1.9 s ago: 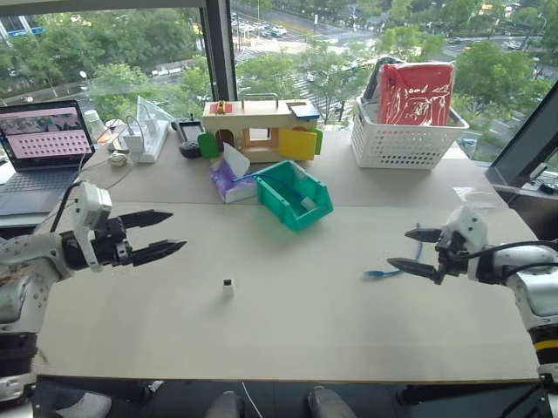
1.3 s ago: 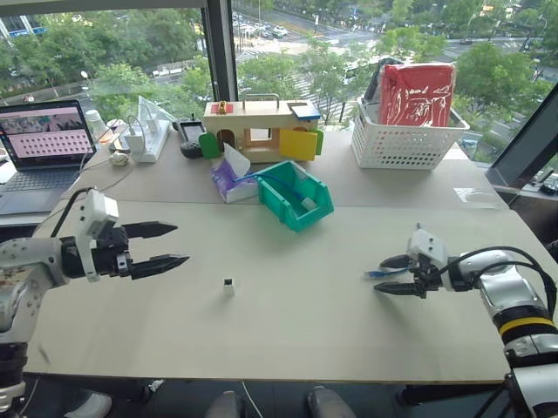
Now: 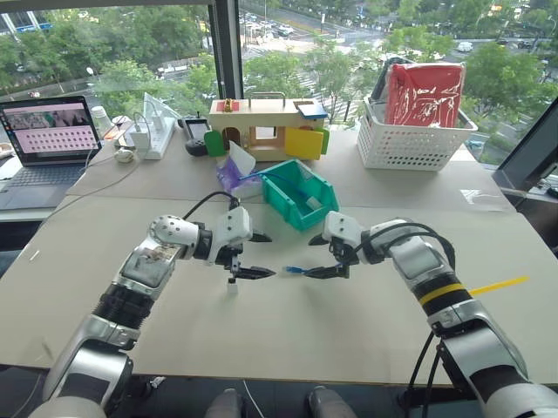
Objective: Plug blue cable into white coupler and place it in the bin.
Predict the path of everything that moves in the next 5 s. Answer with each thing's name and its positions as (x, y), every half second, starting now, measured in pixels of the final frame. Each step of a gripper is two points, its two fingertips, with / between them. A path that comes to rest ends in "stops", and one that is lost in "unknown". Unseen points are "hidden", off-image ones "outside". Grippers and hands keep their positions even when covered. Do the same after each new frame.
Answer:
blue cable: (327, 264) (330, 264) (331, 264) (359, 253) (377, 267) (380, 259) (375, 260) (376, 260) (379, 259) (419, 224) (415, 200)
left gripper: (276, 273)/(272, 240) (285, 283)/(285, 252) (290, 280)/(291, 265) (327, 265)/(325, 259) (343, 280)/(341, 273) (342, 277)/(340, 271) (343, 275)/(341, 269) (344, 275)/(343, 269) (347, 275)/(345, 270) (318, 253)/(307, 224) (277, 257)/(257, 230)
right gripper: (303, 273)/(308, 244) (313, 275)/(324, 243) (321, 278)/(335, 246) (316, 296)/(336, 273) (341, 273)/(337, 260) (336, 271)/(333, 260) (330, 271)/(328, 260) (341, 268)/(338, 257) (347, 273)/(344, 264) (381, 239)/(379, 229) (380, 215)/(378, 205)

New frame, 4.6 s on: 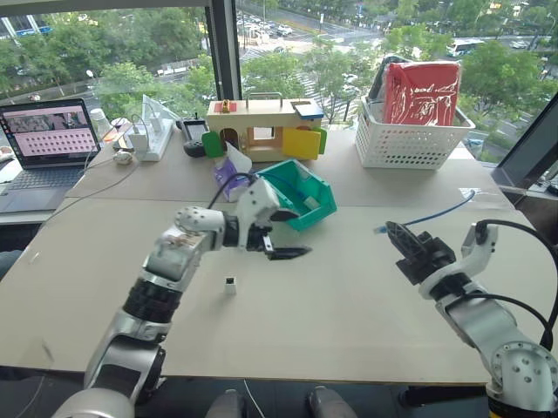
blue cable: (426, 217) (412, 196) (398, 179) (415, 192) (418, 191) (403, 194) (346, 236) (328, 247) (319, 248) (311, 247) (305, 241)
white coupler: (231, 286) (231, 286) (231, 286) (231, 286) (235, 287) (241, 277) (281, 292) (287, 288) stops
left gripper: (312, 249)/(300, 214) (272, 264)/(250, 239) (247, 303)/(216, 286) (262, 285)/(230, 277) (248, 288)/(232, 284) (256, 280)/(247, 272) (296, 300)/(288, 289) (300, 296)/(289, 286) (300, 296)/(289, 286) (298, 298)/(286, 288) (299, 300)/(286, 290)
right gripper: (388, 232)/(385, 222) (378, 212)/(376, 202) (367, 196)/(364, 187) (381, 207)/(379, 199) (384, 206)/(382, 197) (371, 210)/(369, 202) (323, 260)/(319, 252) (304, 275)/(300, 268) (296, 277)/(293, 270) (292, 279)/(290, 273) (291, 281)/(288, 275)

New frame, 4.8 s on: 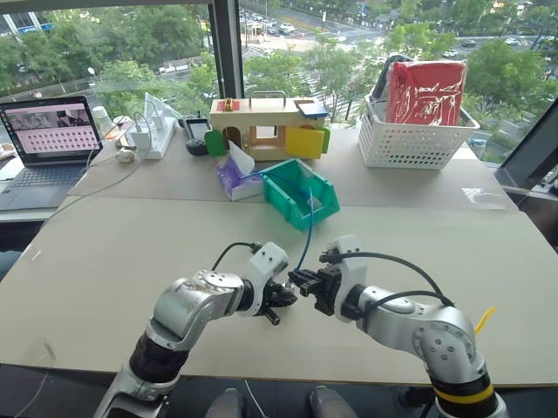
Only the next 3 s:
blue cable: (307, 242) (303, 240) (302, 243) (341, 242) (325, 148) (308, 150) (294, 183)
white coupler: (286, 291) (289, 293) (297, 297) (323, 288) (317, 204) (318, 193) (323, 204)
left gripper: (297, 299)/(285, 288) (301, 301)/(288, 292) (309, 305)/(295, 295) (322, 304)/(301, 285) (304, 290)/(280, 269) (278, 271)/(252, 251) (253, 251)/(224, 233)
right gripper: (290, 279)/(288, 273) (291, 284)/(289, 278) (298, 288)/(296, 283) (328, 278)/(325, 272) (319, 194)/(316, 188) (332, 184)/(341, 173) (354, 197)/(378, 179)

